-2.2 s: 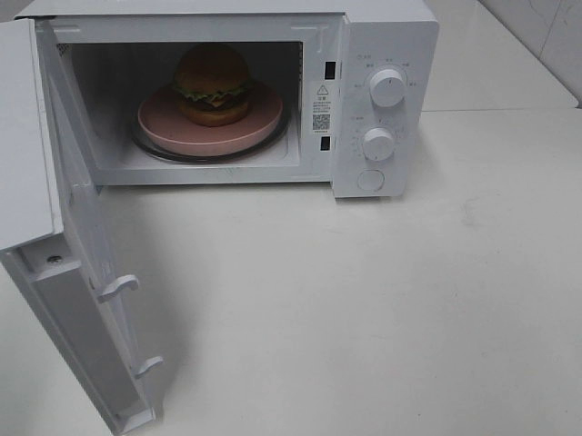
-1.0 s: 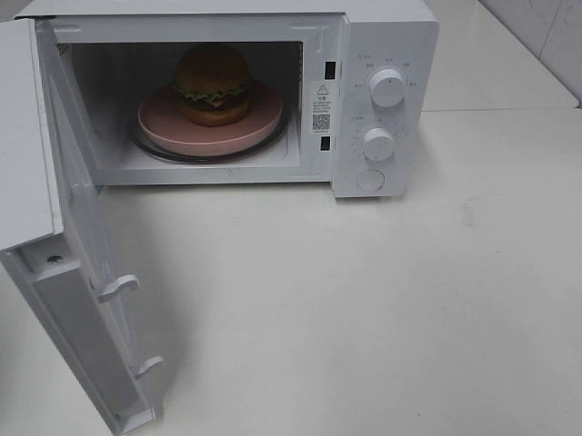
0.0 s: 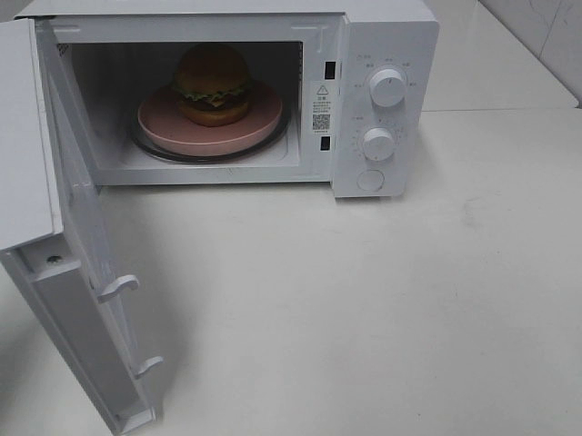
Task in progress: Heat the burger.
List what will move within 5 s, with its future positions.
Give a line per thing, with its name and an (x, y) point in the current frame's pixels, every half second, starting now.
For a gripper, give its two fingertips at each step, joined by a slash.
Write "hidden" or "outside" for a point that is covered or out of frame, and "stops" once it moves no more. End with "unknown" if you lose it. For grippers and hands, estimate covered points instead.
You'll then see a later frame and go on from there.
white microwave door: (65, 218) (93, 215) (161, 167) (188, 121) (188, 110) stops
left gripper: outside (39, 167)/(42, 173) (105, 140)/(108, 146) (183, 106)/(186, 112) (240, 99)/(244, 103) (265, 102)/(268, 107) (265, 139)/(268, 146) (243, 183)/(243, 192) (184, 236)/(179, 246) (79, 245)/(72, 256) outside

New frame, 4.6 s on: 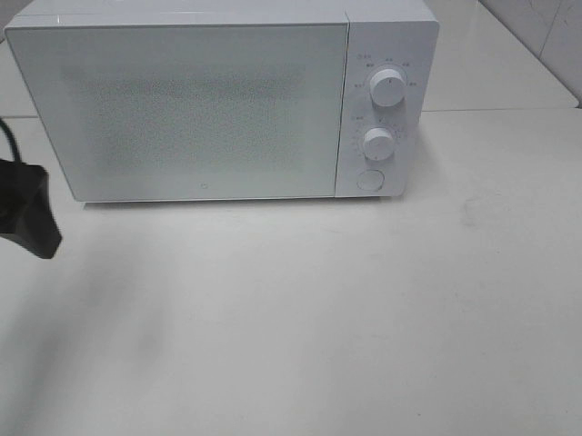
right gripper: outside outside outside outside outside outside outside outside outside (521, 79)/(546, 70) (481, 121)/(557, 116)

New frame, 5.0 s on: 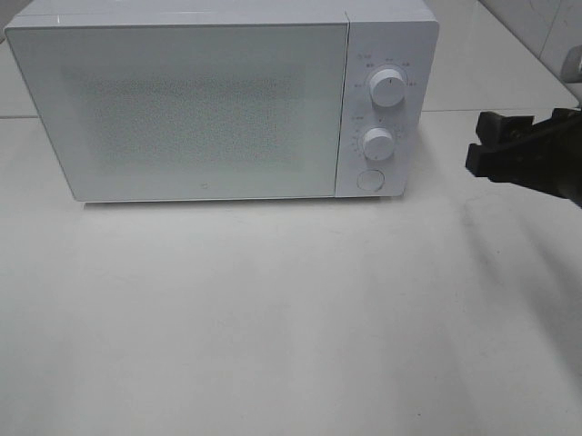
right gripper: (481, 121)/(557, 116) (435, 143)/(509, 141) (376, 154)/(444, 153) (353, 143)/(412, 142) (355, 127)/(408, 126) (351, 141)/(405, 140) (354, 143)/(399, 142) (362, 143)/(394, 144) (365, 138)/(391, 149) (376, 129)/(379, 159) (383, 129)/(372, 160)

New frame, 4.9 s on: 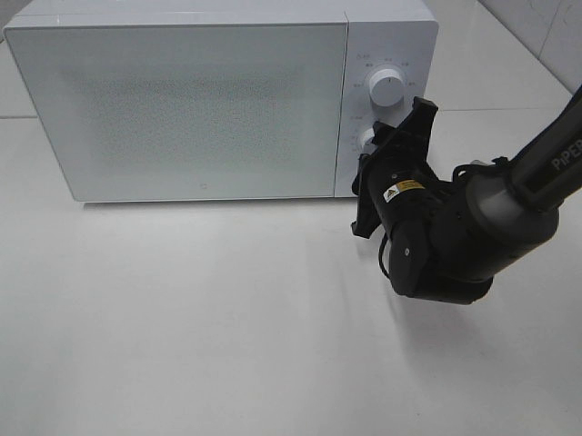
right gripper: (383, 129)/(372, 159) (382, 131)/(373, 165) (382, 132)/(373, 172) (377, 132)/(376, 184) (361, 164)/(350, 214) (376, 194)/(387, 248) (473, 201)/(512, 276) outside outside outside outside

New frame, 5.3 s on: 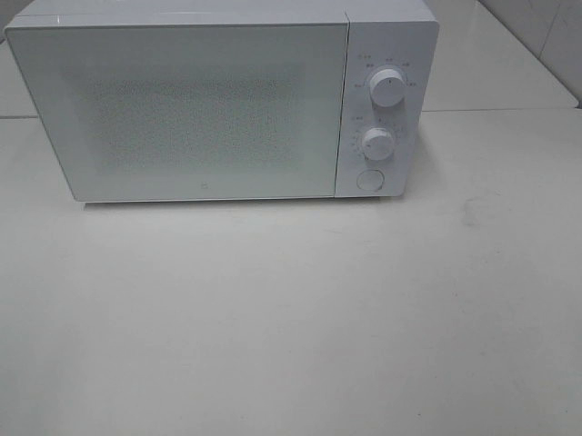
right gripper: outside outside outside (541, 87)/(547, 76) (517, 112)/(524, 104) (484, 147)/(492, 142) (420, 173)/(427, 170) (371, 185)/(377, 183) (371, 189)/(376, 189) (383, 191)/(386, 195) (395, 194)/(396, 202)

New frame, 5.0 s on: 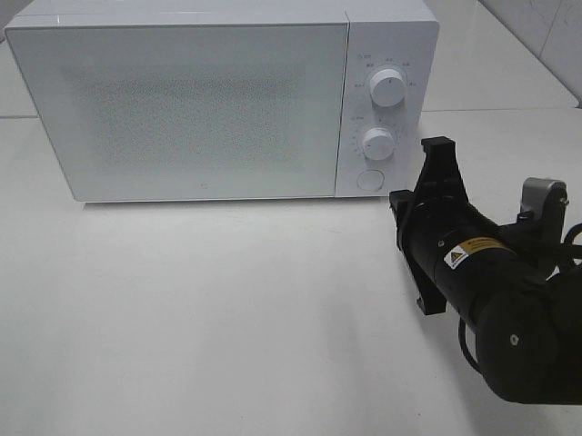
white microwave door: (188, 107) (188, 107) (188, 107) (188, 107) (188, 107) (188, 107) (185, 134) (136, 184) (82, 217) (62, 221) (62, 221)
right gripper: (395, 194)/(396, 202) (383, 189)/(383, 196) (372, 184)/(373, 191) (370, 179)/(371, 185) (370, 177)/(371, 183) (369, 177)/(370, 183) (366, 175)/(367, 182) (366, 173)/(366, 180) (365, 169)/(366, 175) (373, 177)/(375, 184) (383, 195)/(386, 202)

